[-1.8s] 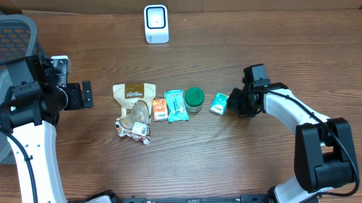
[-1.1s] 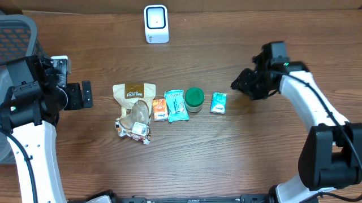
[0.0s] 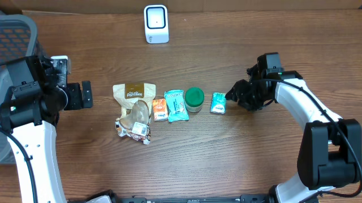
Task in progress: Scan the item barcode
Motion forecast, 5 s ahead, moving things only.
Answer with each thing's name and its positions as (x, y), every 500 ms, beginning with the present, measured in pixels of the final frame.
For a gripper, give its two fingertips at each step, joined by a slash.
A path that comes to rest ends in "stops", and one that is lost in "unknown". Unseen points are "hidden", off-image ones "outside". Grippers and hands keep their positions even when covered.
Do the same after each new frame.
small teal tissue pack: (218, 103) (218, 103) (218, 103) (219, 104) (216, 105) (217, 94) (215, 84) (202, 82) (193, 84) (188, 88) (186, 87)
robot's right gripper: (226, 98)/(237, 103) (222, 98)/(232, 103) (219, 102)/(227, 105) (222, 104)/(222, 104) (219, 106)/(219, 106) (224, 93)/(224, 93) (218, 86)/(218, 86) (204, 84)/(204, 84) (197, 86)/(197, 86) (190, 91)/(190, 91) (190, 91)/(190, 91)

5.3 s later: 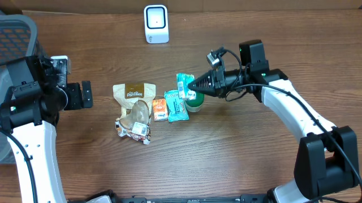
small teal tissue pack: (186, 86) (186, 74) (203, 56) (196, 23) hidden hidden (167, 6) (158, 13) (156, 15) (182, 8) (236, 25)
robot's right gripper: (190, 88)/(190, 88) (191, 77)/(191, 77) (207, 54)/(207, 54) (197, 21)/(197, 21) (190, 12)/(190, 12) (185, 10)/(185, 10) (169, 4)/(169, 3) (159, 16)/(159, 16) (157, 17)/(157, 17) (169, 6)/(170, 6) (254, 31)/(254, 31)

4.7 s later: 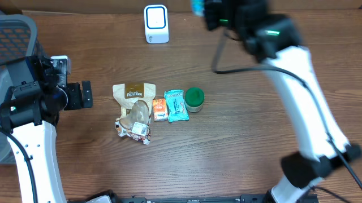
small teal tissue pack: (200, 3) (260, 40) (260, 74) (257, 84) (257, 92) (260, 95) stops
robot's right gripper: (205, 2)/(206, 2) (264, 44)/(264, 44) (262, 75)/(262, 75) (260, 83)/(260, 83) (258, 93)/(259, 93) (256, 93)/(272, 100) (230, 75)/(249, 78) (192, 85)/(214, 80) (186, 87)/(212, 89) (180, 95)/(206, 98) (186, 100)/(203, 101)

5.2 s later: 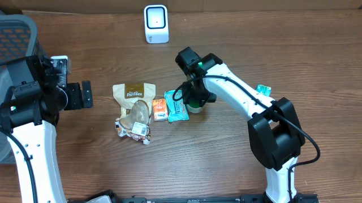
jar with green lid: (195, 100) (200, 97) (200, 97) (200, 97) (201, 97) (201, 96) (203, 91) (202, 90) (202, 94) stops
robot's right gripper: (189, 102)/(204, 100) (194, 103)/(204, 92) (199, 105)/(199, 89) (190, 100)/(203, 79) (191, 92)/(216, 95) (194, 95)/(208, 95) (200, 93)/(208, 84) (202, 98)/(201, 82) (203, 103)/(199, 79) (191, 79)/(213, 66) (192, 77)/(218, 79)

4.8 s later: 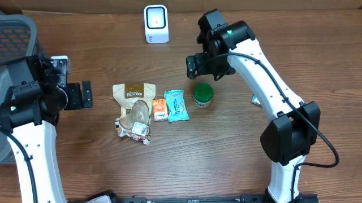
jar with green lid: (203, 95) (203, 95) (203, 95) (203, 95) (203, 93) (202, 91) (203, 87) stops
robot's right gripper: (190, 75)/(216, 73) (194, 85)/(218, 90) (193, 91)/(215, 95) (197, 93)/(212, 93) (198, 93)/(208, 83) (200, 95)/(203, 77) (194, 90)/(208, 70) (194, 87)/(209, 67) (194, 92)/(207, 72) (198, 90)/(207, 70) (197, 93)/(206, 74)

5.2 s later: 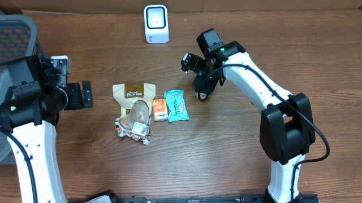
jar with green lid: (203, 86) (202, 85) (202, 86) (202, 86) (203, 86) (203, 86) (200, 83) (196, 80) (192, 76) (190, 59) (186, 52)
robot's right gripper: (197, 89)/(204, 76) (197, 85)/(206, 77) (195, 83)/(212, 81) (191, 84)/(216, 81) (190, 76)/(215, 71) (192, 85)/(212, 76) (193, 87)/(210, 77) (197, 86)/(210, 80) (187, 73)/(199, 69) (193, 51)/(198, 54) (194, 45)/(192, 49)

